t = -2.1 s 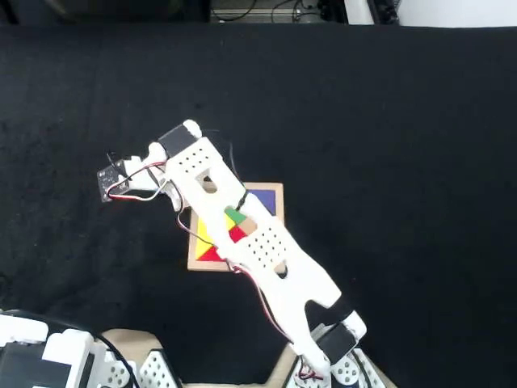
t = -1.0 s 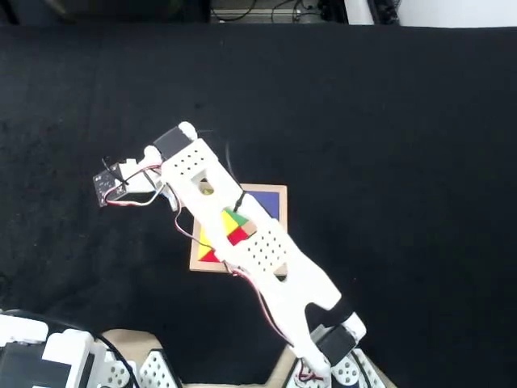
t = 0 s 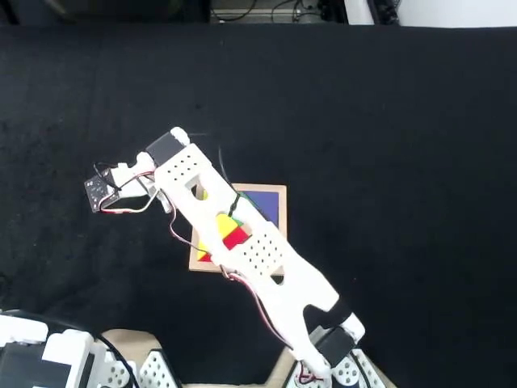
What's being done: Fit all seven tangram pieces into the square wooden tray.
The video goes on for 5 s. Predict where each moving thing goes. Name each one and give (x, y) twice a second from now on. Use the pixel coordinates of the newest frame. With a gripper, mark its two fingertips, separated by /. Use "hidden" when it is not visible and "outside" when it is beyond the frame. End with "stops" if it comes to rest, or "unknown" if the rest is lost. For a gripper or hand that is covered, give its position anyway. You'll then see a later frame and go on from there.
blue triangle piece: hidden hidden (154, 204) (117, 213) stops
left gripper: outside outside outside outside outside (55, 238)/(62, 232) (113, 174)/(120, 168) (148, 183)/(156, 178) (129, 215)/(137, 210) (126, 221)/(134, 217) (132, 218)/(140, 213)
right gripper: (178, 207)/(186, 195) (174, 207)/(183, 195) (156, 210)/(167, 196) (155, 165)/(165, 142) (204, 178)/(216, 160) (269, 191)/(287, 178) (331, 209)/(352, 200) (341, 219)/(363, 213) (342, 214)/(364, 209) stops

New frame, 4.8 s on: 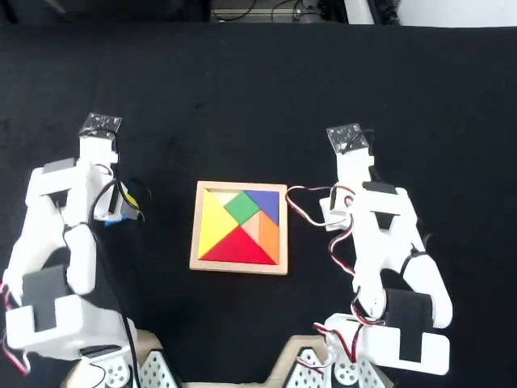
blue triangle piece: (118, 212) (118, 212) (118, 212) (118, 212) (118, 212) (118, 212) (118, 212) (118, 212) (117, 212) (114, 209) (111, 204)
left gripper: (132, 217)/(141, 212) (131, 218)/(140, 214) (130, 219)/(139, 216) (129, 220)/(139, 217) (129, 219)/(139, 217) (129, 219)/(138, 217) (129, 218)/(138, 216) (129, 219)/(139, 217) (127, 218)/(137, 217) (122, 215)/(133, 213) (146, 201)/(156, 199)

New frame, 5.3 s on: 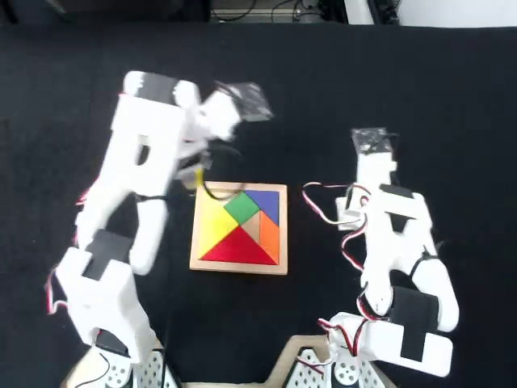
left gripper: (187, 187)/(196, 185) (202, 194)/(211, 194) (217, 202)/(226, 202) (215, 208)/(227, 207) (228, 171)/(236, 168) (215, 183)/(223, 178) (183, 196)/(191, 190) (151, 209)/(159, 202) (120, 221)/(127, 214) (123, 236)/(131, 230) (128, 240)/(135, 234)
right gripper: (357, 214)/(380, 212) (363, 211)/(385, 209) (368, 208)/(391, 207) (368, 208)/(391, 207) (368, 208)/(391, 207) (368, 208)/(391, 207) (355, 210)/(377, 207) (341, 212)/(363, 207) (327, 214)/(349, 207) (295, 224)/(316, 213) (294, 217)/(314, 208)

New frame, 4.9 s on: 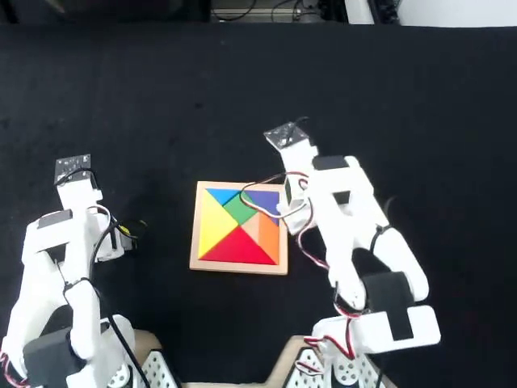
blue triangle piece: (223, 195) (209, 197) (200, 199) (200, 199) (200, 199) (200, 200) (200, 202) (201, 201) (203, 199) (206, 196) (209, 192)
square wooden tray: (239, 227) (231, 226) (226, 226) (226, 226) (226, 226) (227, 226) (228, 227) (228, 227) (229, 225) (230, 223) (232, 220)
left gripper: (126, 241)/(133, 235) (135, 236)/(142, 230) (154, 232)/(161, 226) (180, 229)/(185, 222) (188, 220)/(175, 218) (184, 204)/(151, 209) (176, 208)/(153, 209) (173, 241)/(182, 236) (188, 258)/(197, 254) (203, 276)/(212, 272) (194, 282)/(204, 279)
right gripper: (297, 219)/(317, 210) (280, 209)/(300, 201) (270, 203)/(290, 195) (272, 203)/(293, 194) (276, 202)/(296, 194) (276, 202)/(296, 194) (283, 200)/(303, 192) (312, 194)/(333, 189) (318, 192)/(339, 187) (325, 190)/(346, 185) (323, 190)/(345, 185)

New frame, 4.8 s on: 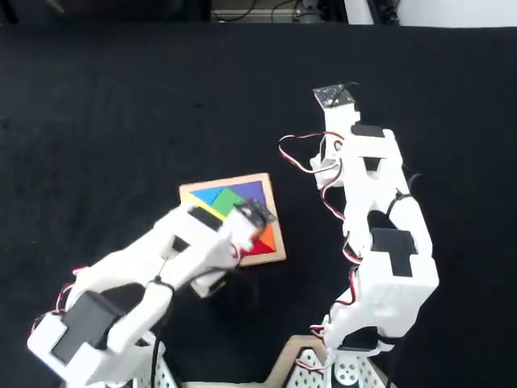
blue triangle piece: (208, 194) (212, 189) (216, 185) (218, 181) (210, 183) stops
left gripper: (212, 286)/(221, 283) (168, 276)/(177, 273) (125, 265)/(133, 263) (94, 258)/(101, 256) (107, 264)/(115, 260) (103, 255)/(111, 251) (83, 211)/(91, 208) (62, 167)/(72, 164) (46, 135)/(56, 132) (54, 162)/(62, 158) (99, 224)/(109, 219)
right gripper: (329, 188)/(351, 183) (314, 192)/(336, 187) (300, 196)/(321, 190) (286, 197)/(307, 190) (282, 186)/(303, 179) (313, 168)/(334, 161) (343, 157)/(371, 151) (373, 146)/(408, 141) (387, 142)/(425, 138) (347, 169)/(377, 169) (346, 221)/(369, 221)

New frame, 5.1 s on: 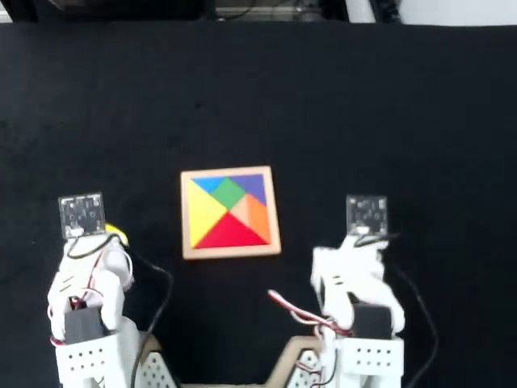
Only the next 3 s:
left gripper: (108, 236)/(118, 231) (116, 246)/(126, 241) (124, 255)/(134, 250) (132, 265)/(141, 259) stops
right gripper: (346, 232)/(368, 232) (345, 240)/(366, 240) (344, 249)/(365, 249) (343, 257)/(364, 257) stops

